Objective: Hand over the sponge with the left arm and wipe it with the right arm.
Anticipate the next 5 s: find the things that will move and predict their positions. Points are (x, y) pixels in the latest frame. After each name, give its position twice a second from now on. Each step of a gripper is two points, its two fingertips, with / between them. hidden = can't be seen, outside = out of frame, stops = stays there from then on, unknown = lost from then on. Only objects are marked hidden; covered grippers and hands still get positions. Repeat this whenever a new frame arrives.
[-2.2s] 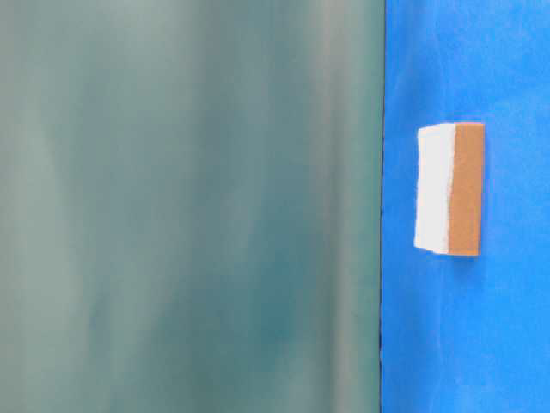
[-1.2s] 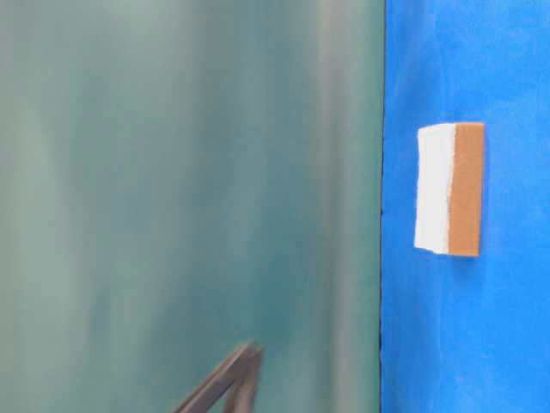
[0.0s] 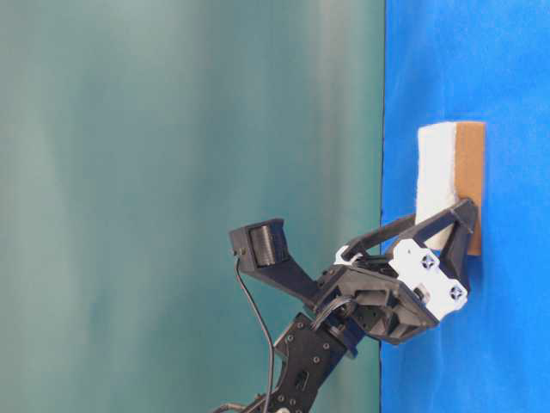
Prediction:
orange and white sponge: (450, 188) (441, 206) (338, 206) (298, 201) (299, 200) (300, 200) (314, 205) (324, 208) (331, 204) (338, 197) (334, 194)
left gripper: (473, 203)/(434, 212) (451, 225)/(436, 226) (346, 225)/(333, 229) (311, 227)/(301, 229) (313, 227)/(302, 229) (313, 227)/(303, 229) (318, 231)/(307, 231) (321, 233)/(309, 233) (312, 241)/(295, 235) (290, 265)/(266, 248) (231, 330)/(210, 305)
right gripper: outside outside outside outside (147, 35)/(160, 29) (217, 156)/(226, 148) (281, 194)/(283, 181) (318, 203)/(310, 185) (337, 196)/(328, 182) (345, 185)/(338, 176) (341, 180)/(335, 172)

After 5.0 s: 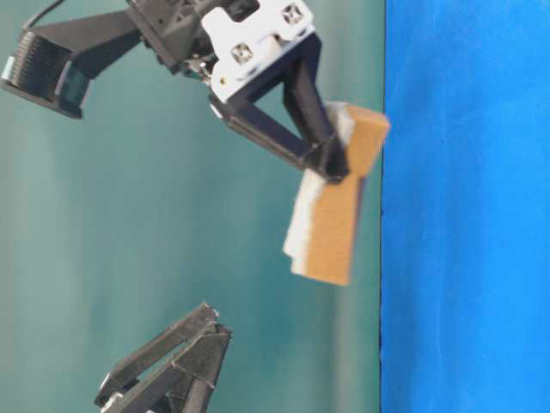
orange and white sponge: (334, 194) (526, 198) (528, 196) (465, 169) (466, 170) (513, 179) (536, 180) (461, 161) (490, 174) (529, 180) (540, 180)
left gripper: (230, 330)/(210, 305) (234, 333)/(213, 306) (235, 336)/(215, 308) (234, 336)/(214, 308) (235, 336)/(214, 308) (235, 336)/(214, 308) (235, 336)/(214, 308) (239, 338)/(217, 310) stops
right gripper: (341, 180)/(335, 172) (533, 184)/(521, 179) (536, 184)/(524, 179) (473, 162)/(462, 158) (474, 162)/(464, 158) (517, 166)/(512, 162) (538, 165)/(532, 162) (467, 152)/(456, 150) (502, 162)/(488, 159) (534, 166)/(529, 163) (541, 167)/(538, 163)

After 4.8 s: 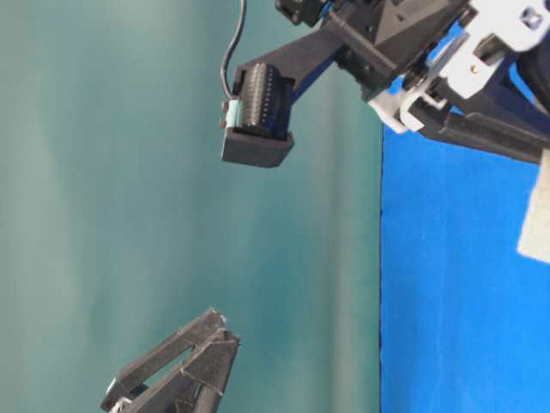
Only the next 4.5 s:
orange and white sponge: (548, 181) (525, 179) (500, 176) (496, 181) stops
left gripper: (240, 338)/(217, 311) (240, 338)/(217, 311) (240, 338)/(217, 311) (240, 338)/(217, 311) (240, 338)/(217, 311) (240, 338)/(217, 311) (209, 374)/(196, 344) (178, 411)/(174, 378) outside outside
right gripper: (548, 167)/(548, 163) (527, 166)/(521, 163) (505, 166)/(493, 164) (513, 169)/(475, 167) (441, 161)/(402, 162) (317, 147)/(293, 153) (249, 108)/(234, 116) (205, 71)/(197, 79) outside outside

